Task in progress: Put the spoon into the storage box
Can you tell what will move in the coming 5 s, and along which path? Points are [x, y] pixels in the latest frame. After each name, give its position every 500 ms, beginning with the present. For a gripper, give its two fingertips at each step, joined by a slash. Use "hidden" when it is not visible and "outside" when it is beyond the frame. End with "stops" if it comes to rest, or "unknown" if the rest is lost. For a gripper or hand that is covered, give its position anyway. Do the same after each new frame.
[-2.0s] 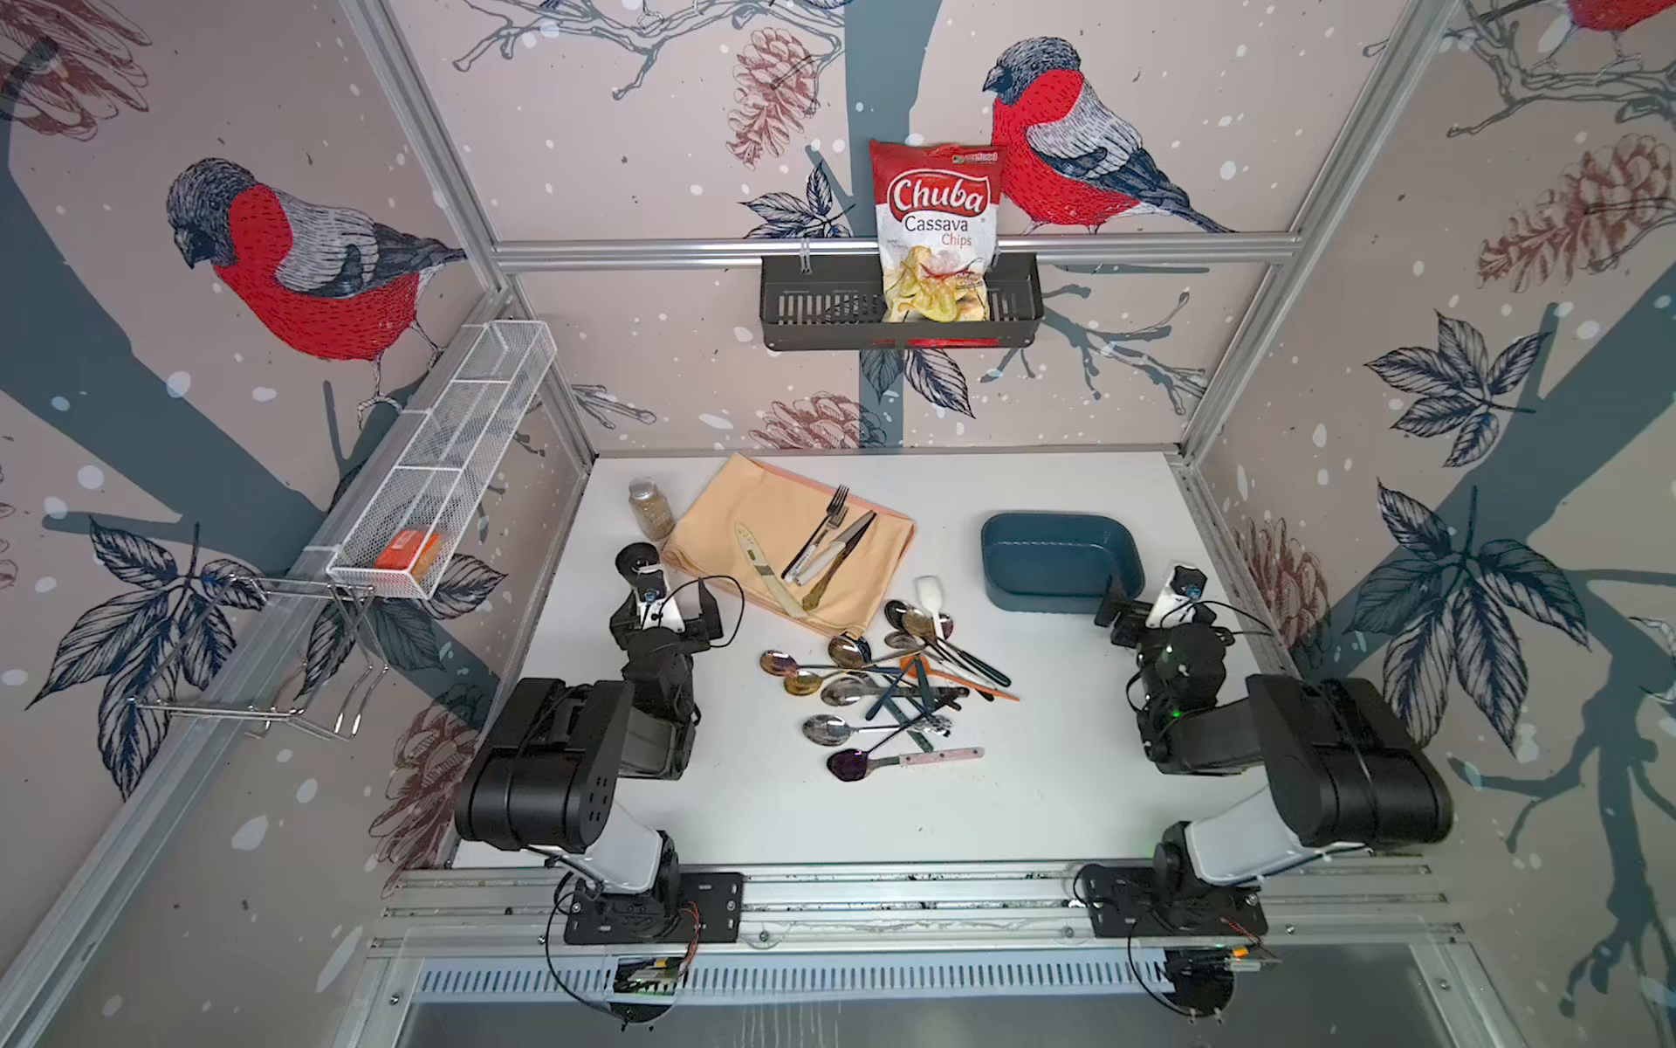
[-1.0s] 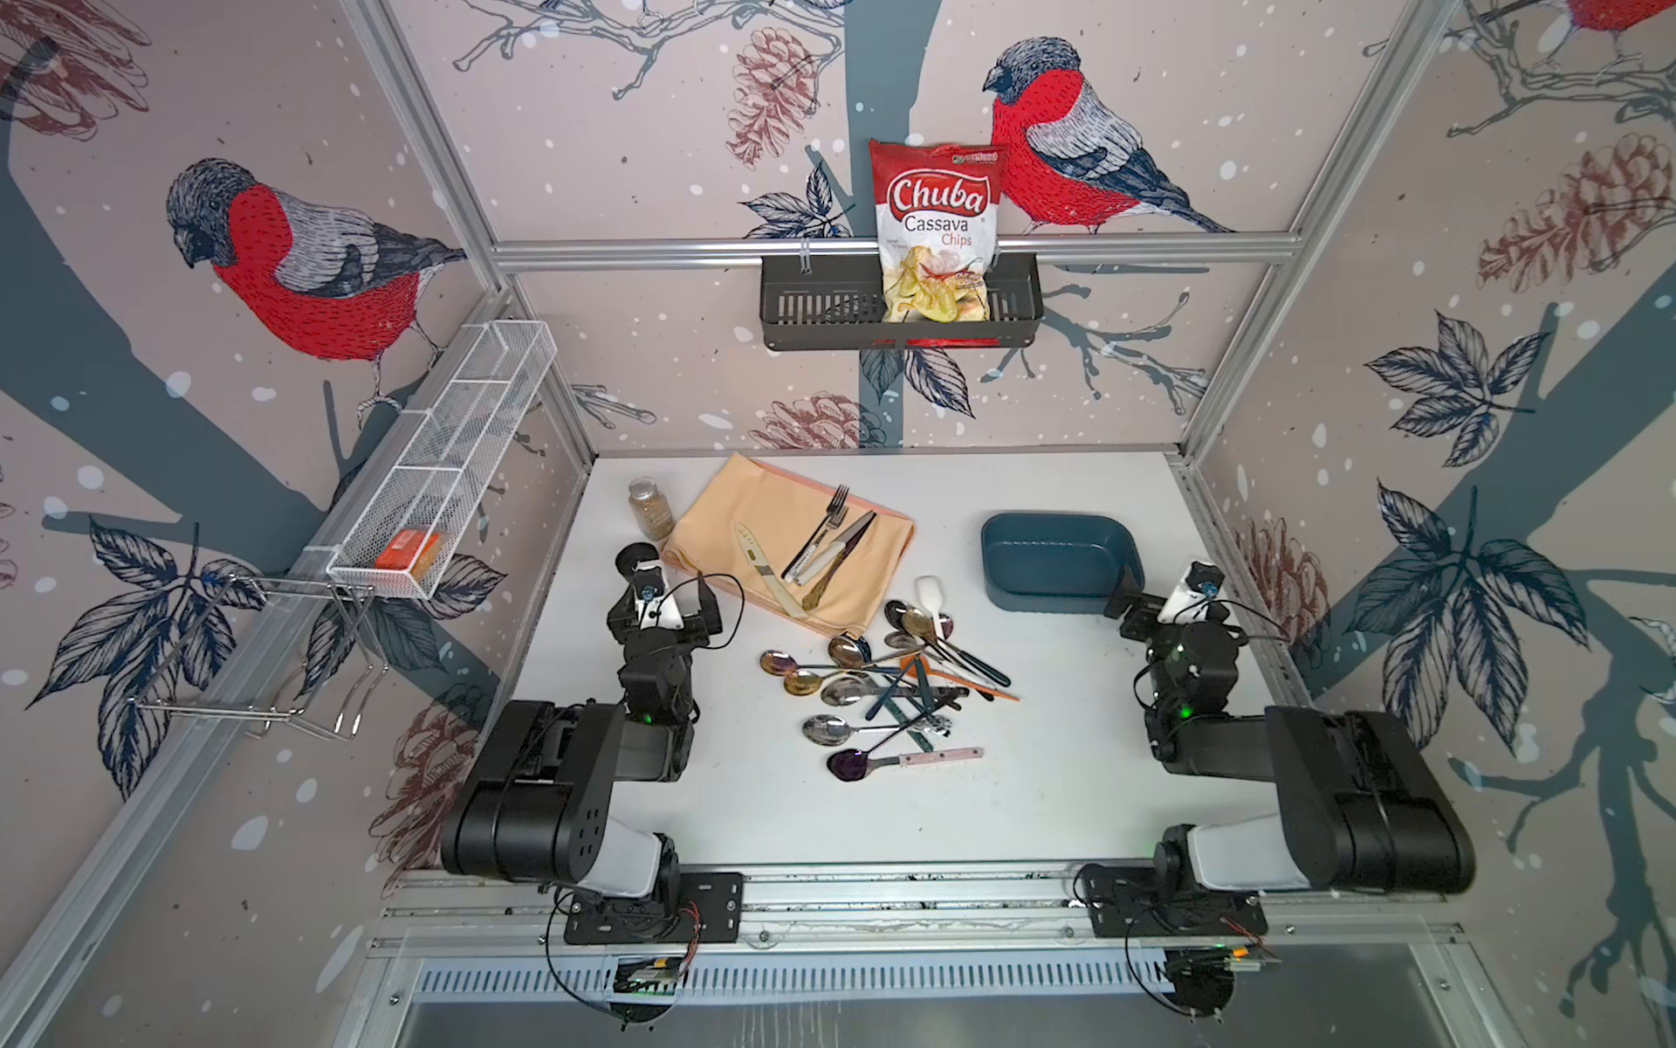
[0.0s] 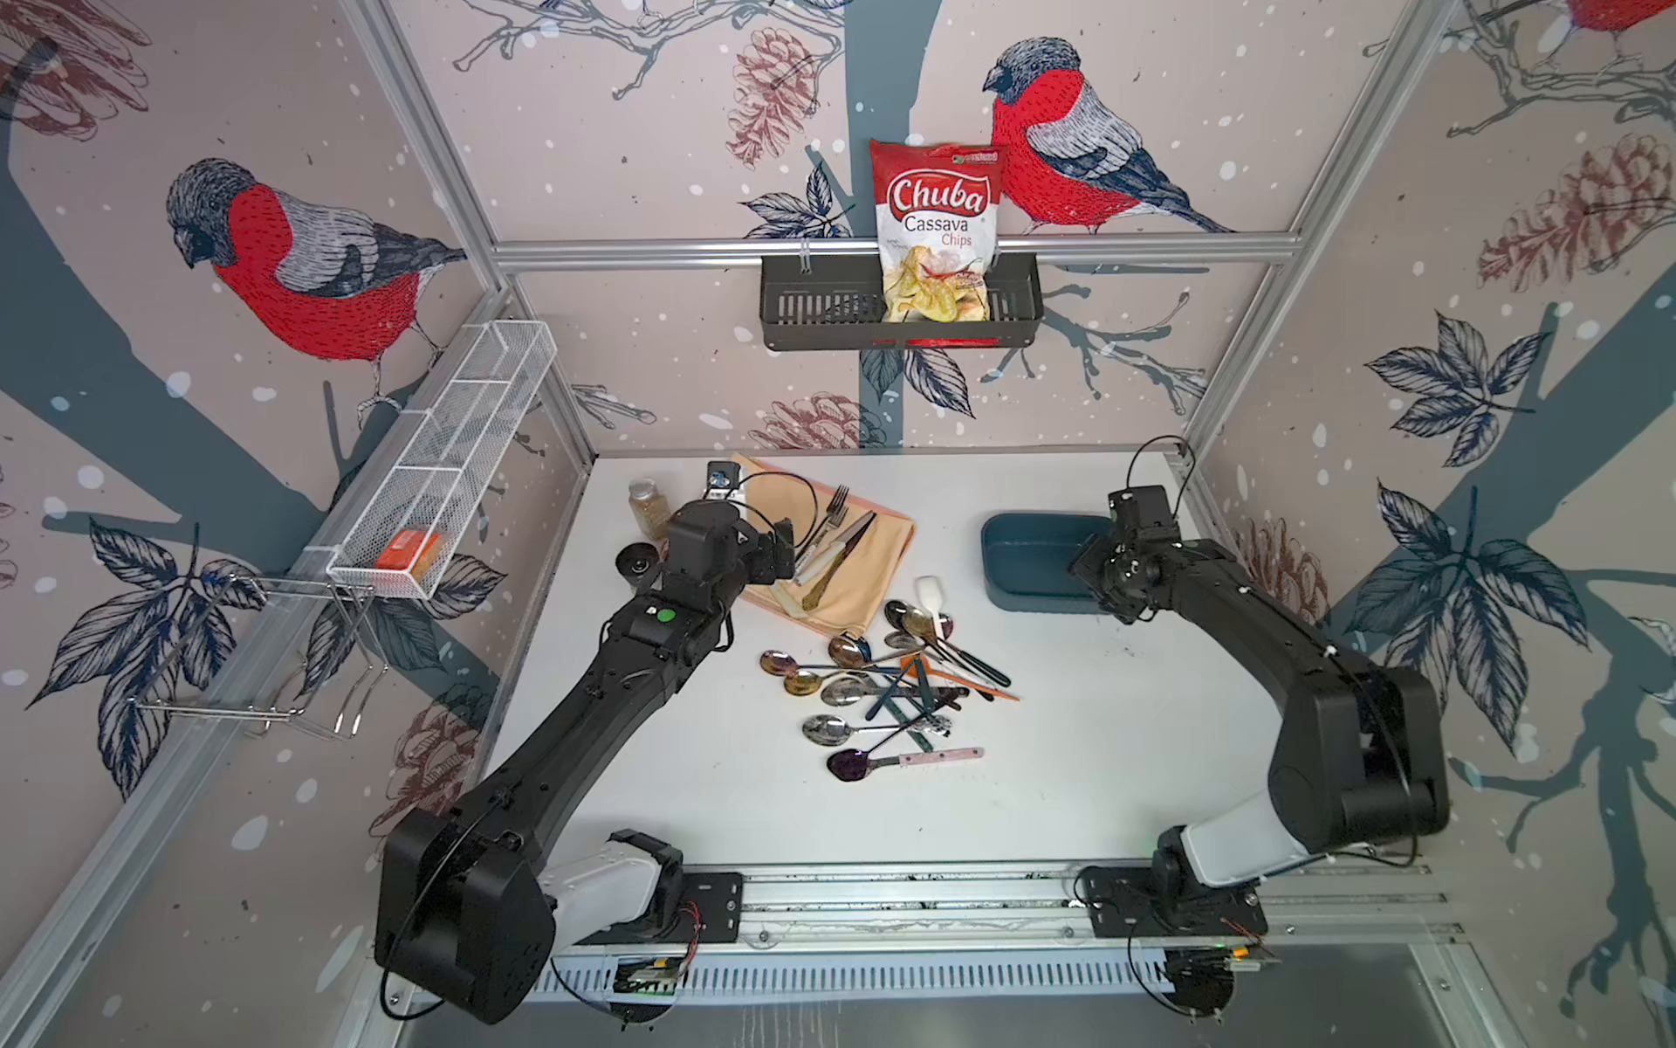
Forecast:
teal storage box: [1061, 561] [1059, 561] [1058, 561] [1056, 570] [1061, 582] [1071, 595] [1057, 599] stops
robot's left gripper: [719, 521]/[786, 523] [739, 534]/[804, 539] [744, 528]/[808, 532] [753, 522]/[817, 528] [758, 518]/[821, 526] [760, 512]/[824, 522] [760, 515]/[823, 525] [758, 527]/[822, 536] [744, 566]/[804, 562] [740, 615]/[793, 596] [749, 622]/[800, 602]
robot's right gripper: [1074, 566]/[1109, 598] [1042, 585]/[1076, 618] [1040, 590]/[1067, 614] [1070, 605]/[1087, 613] [1105, 600]/[1125, 600] [1122, 598]/[1135, 597] [1109, 590]/[1116, 589] [1092, 588]/[1115, 585] [1035, 539]/[1056, 533] [957, 640]/[970, 629] [957, 657]/[968, 646]

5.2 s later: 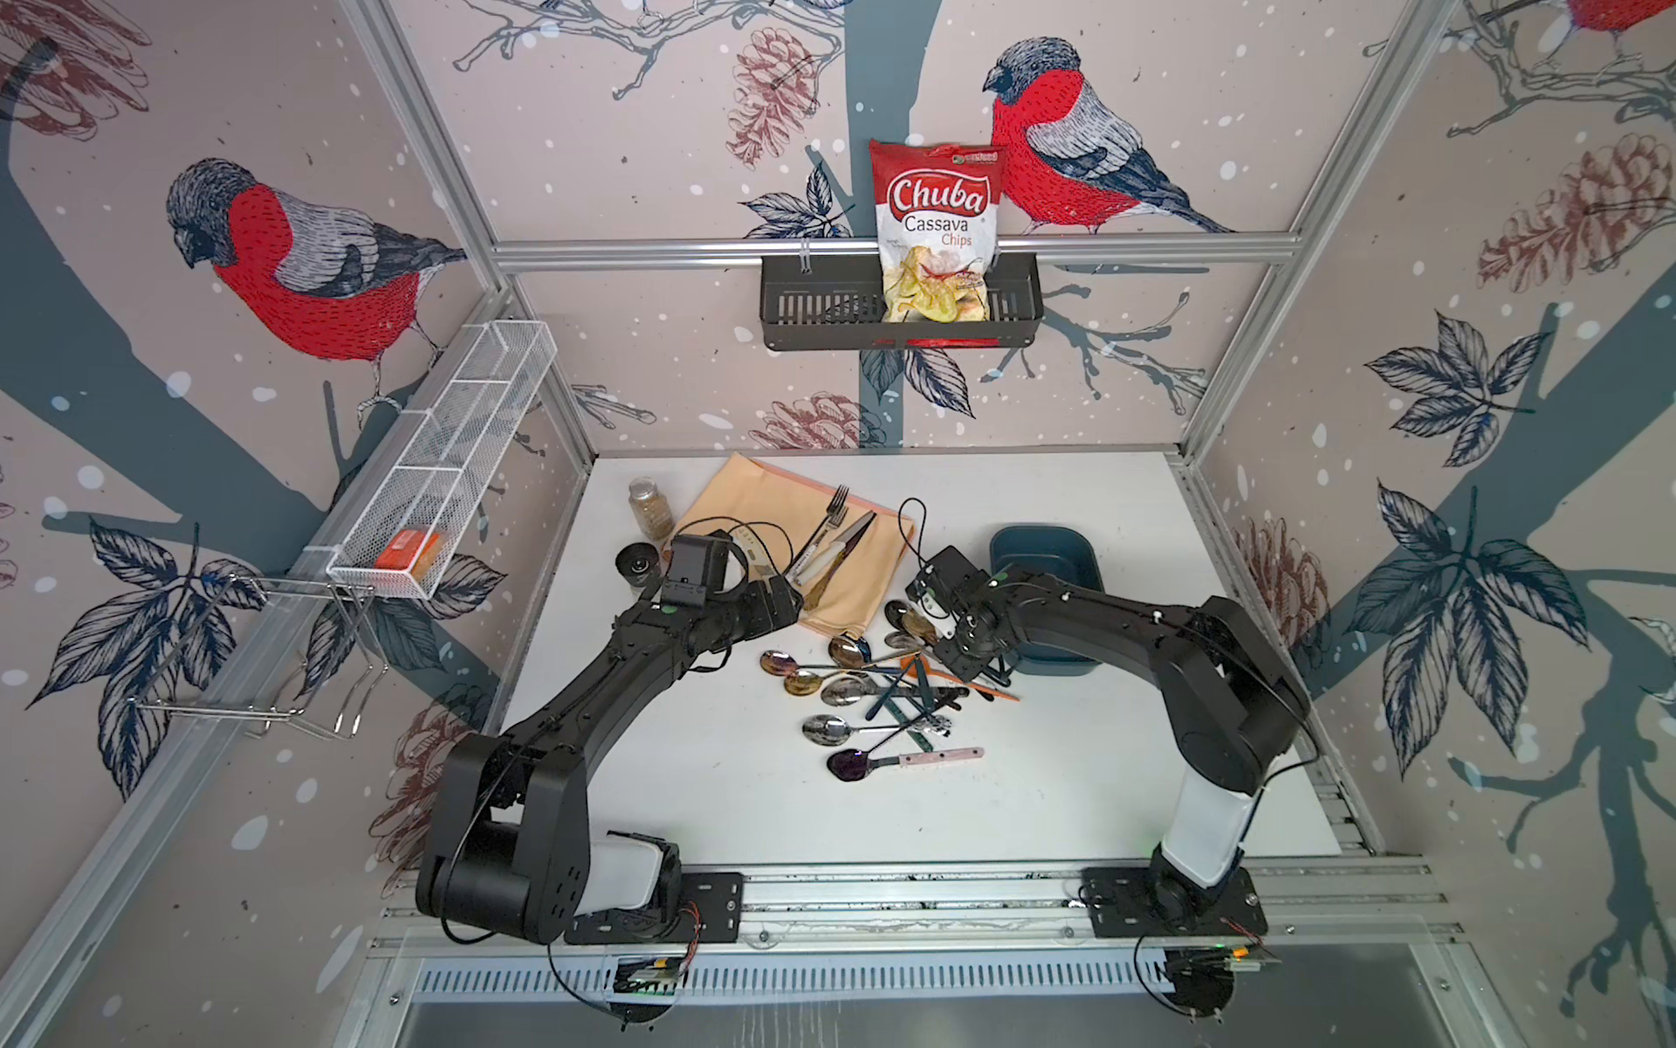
gold spoon with dark green handle: [951, 650] [951, 650] [951, 648] [951, 646] [951, 644] [951, 642] [950, 632] [959, 592] [1006, 563] [1036, 589] [1040, 603]
robot's left gripper: [750, 621]/[800, 601] [749, 618]/[800, 597] [750, 615]/[800, 594] [750, 615]/[800, 595] [748, 611]/[800, 592] [746, 609]/[798, 591] [747, 607]/[798, 588] [747, 602]/[799, 584] [773, 598]/[829, 593] stops
robot's right gripper: [960, 660]/[970, 649] [965, 666]/[976, 656] [965, 667]/[972, 661] [964, 655]/[967, 652] [961, 654]/[971, 645] [960, 658]/[969, 650] [959, 657]/[965, 652] [951, 617]/[957, 613] [1004, 578]/[1011, 576] [1037, 615]/[1045, 615] [1037, 619]/[1044, 619]

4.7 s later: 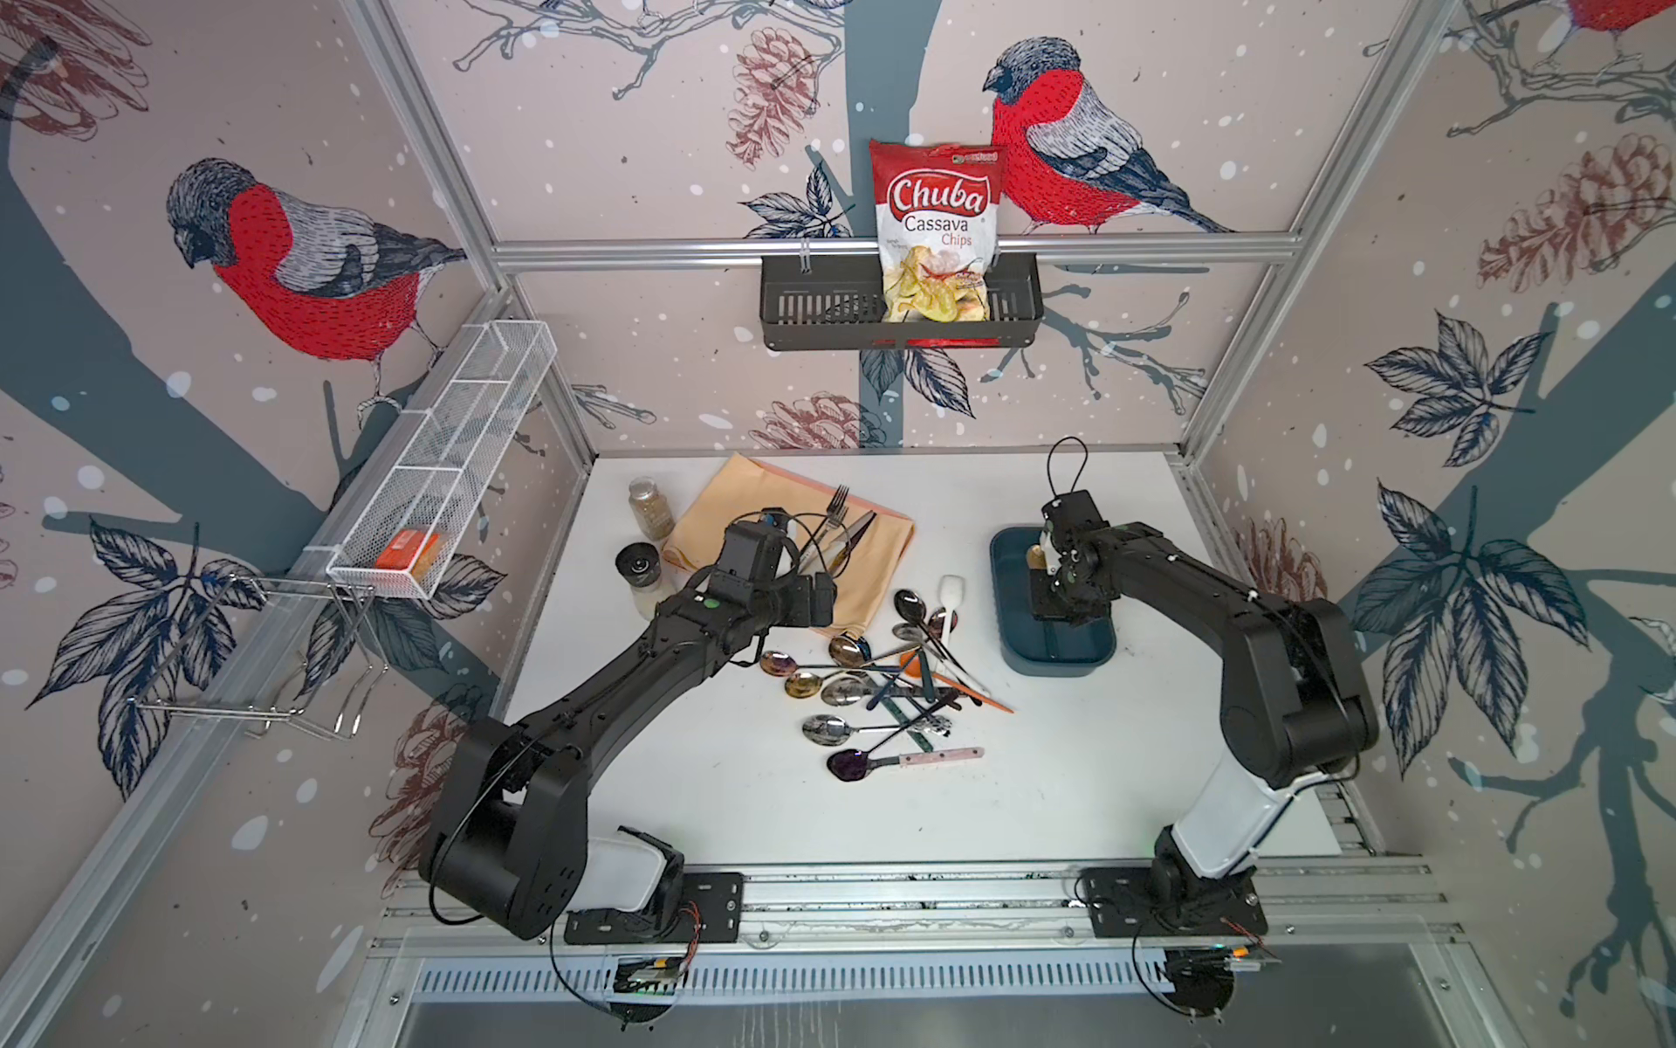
silver spoon with white handle: [938, 655] [938, 655] [938, 655] [938, 655] [938, 655] [939, 655] [940, 655] [942, 655] [945, 649] [943, 632] [962, 595]
robot's left gripper: [776, 589]/[834, 591] [774, 589]/[833, 591] [763, 583]/[821, 578] [724, 612]/[774, 588] [721, 618]/[770, 593] [724, 620]/[773, 596] [724, 621]/[773, 596] [725, 622]/[773, 597] [725, 622]/[774, 597] [727, 622]/[775, 597] [739, 603]/[792, 589]
robot's right gripper: [1041, 612]/[1048, 613] [1037, 622]/[1044, 622] [1030, 620]/[1053, 620] [1013, 583]/[1037, 578] [953, 631]/[970, 623] [944, 658]/[961, 649] [947, 650]/[962, 642] [951, 664]/[963, 656] [953, 668]/[961, 662] [950, 659]/[955, 655] [955, 610]/[962, 607]

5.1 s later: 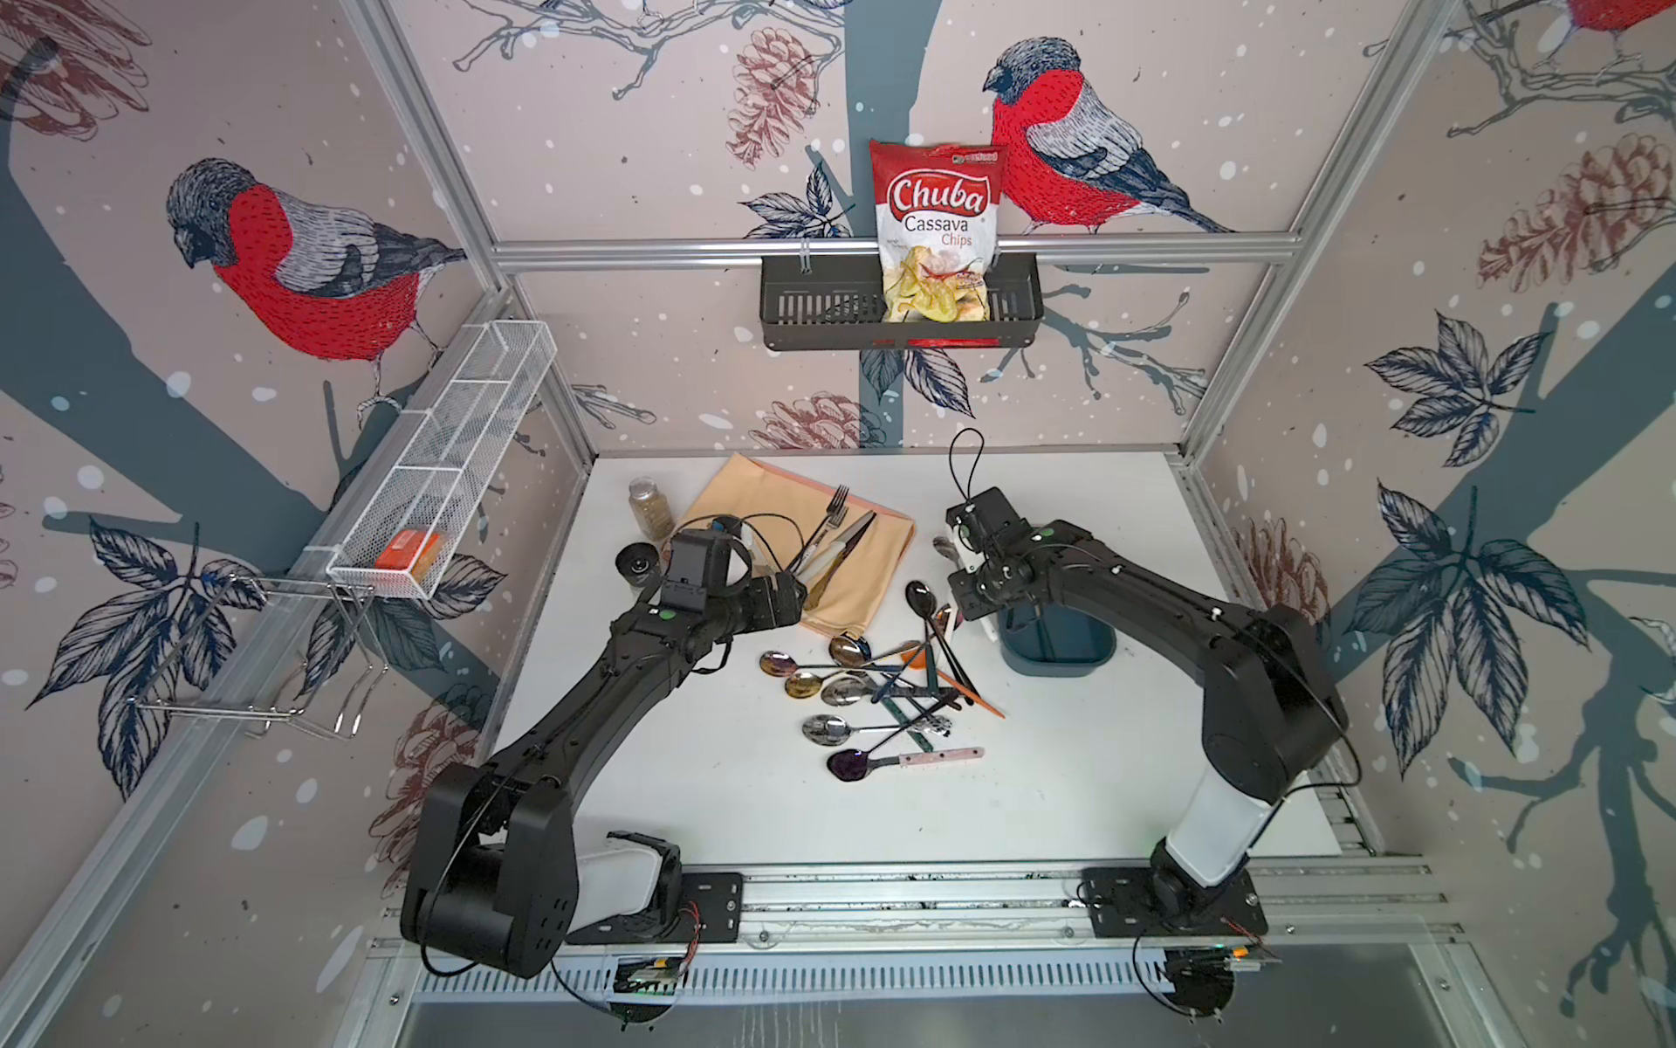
silver spoon with white handle: [969, 584] [1026, 589] [1033, 609] stops
robot's right gripper: [968, 597]/[975, 594] [1032, 598]/[1040, 598] [1032, 618]/[1039, 618] [1024, 622]/[1034, 622] [1022, 605]/[1048, 605] [975, 587]/[996, 582] [949, 624]/[970, 618] stops

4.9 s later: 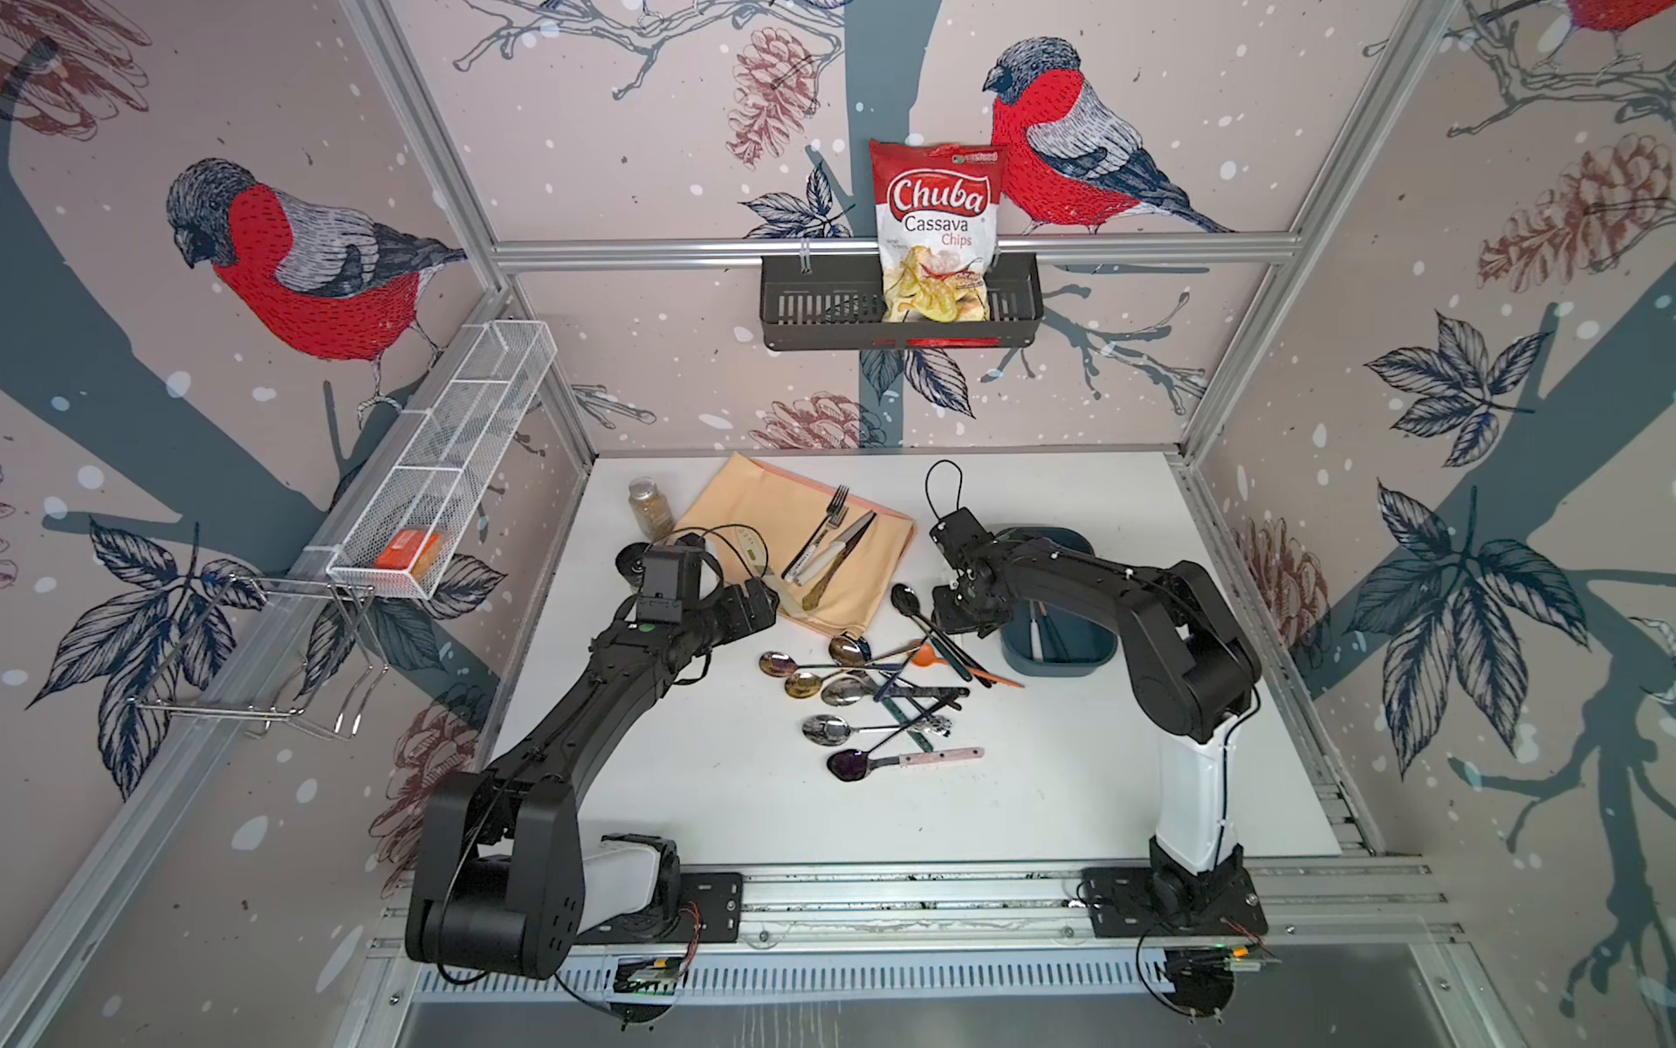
white spoon: hidden [959, 603] [965, 598] [966, 589] [977, 579] [1026, 605] [1042, 618] stops
robot's left gripper: [725, 619]/[776, 598] [724, 618]/[776, 598] [724, 616]/[775, 597] [721, 616]/[773, 596] [741, 600]/[794, 587] [798, 579]/[853, 581] [808, 589]/[863, 594] [805, 586]/[861, 592] [769, 592]/[825, 589] [737, 620]/[788, 602] [738, 625]/[789, 606]
robot's right gripper: [951, 625]/[961, 624] [958, 625]/[965, 624] [958, 600]/[965, 599] [957, 581]/[964, 580] [965, 560]/[972, 558] [1027, 578]/[1034, 578] [1037, 607]/[1045, 607] [1029, 614]/[1044, 614] [1010, 574]/[1032, 569] [958, 610]/[977, 598] [955, 635]/[974, 622]

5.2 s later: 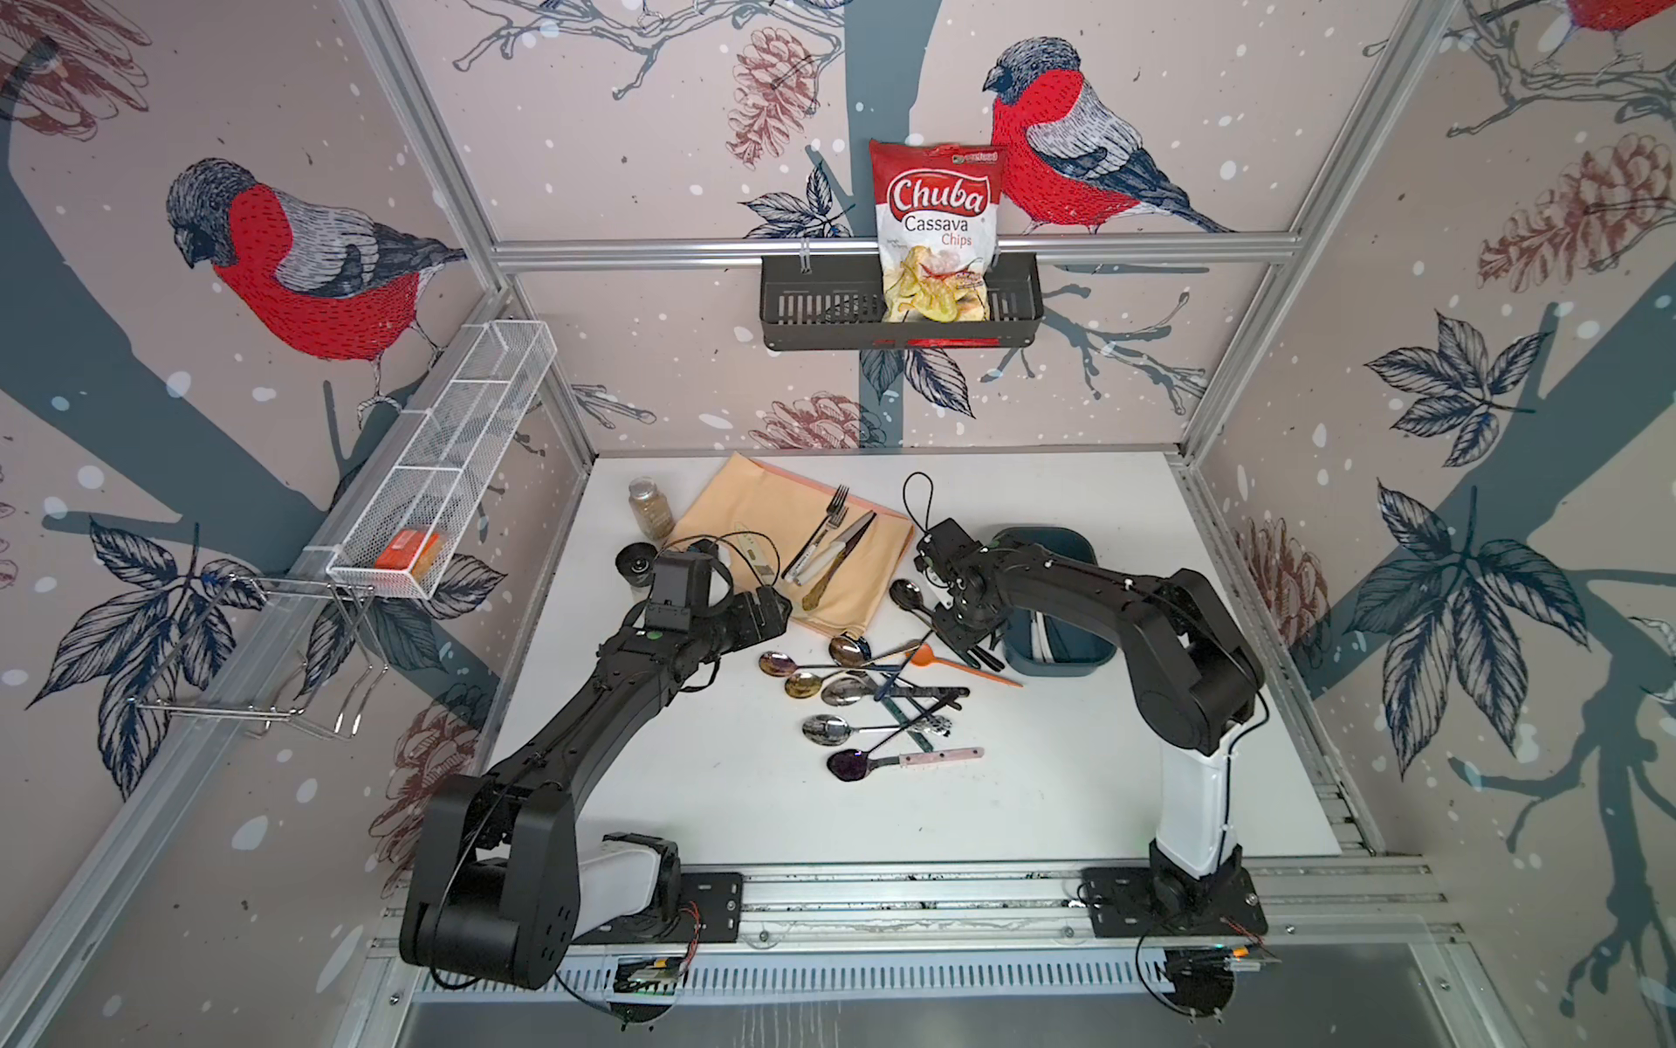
small gold spoon with dark handle: [964, 637] [964, 637] [964, 638] [964, 639] [966, 637] [969, 634] [965, 630] [961, 624] [957, 615] [964, 605] [964, 603]
robot's left gripper: [738, 625]/[789, 606] [739, 625]/[789, 606] [739, 625]/[789, 606] [740, 626]/[790, 607] [740, 627]/[791, 608] [741, 627]/[791, 609] [741, 622]/[791, 603] [741, 619]/[792, 601] [752, 608]/[804, 597] [763, 600]/[817, 593] [766, 597]/[820, 591]
robot's right gripper: [956, 640]/[974, 626] [952, 642]/[967, 630] [947, 642]/[958, 634] [956, 638]/[966, 632] [963, 642]/[977, 633] [962, 639]/[975, 630] [952, 635]/[960, 631] [944, 632]/[948, 629] [951, 620]/[954, 618] [965, 607]/[968, 605] [965, 607]/[967, 606]

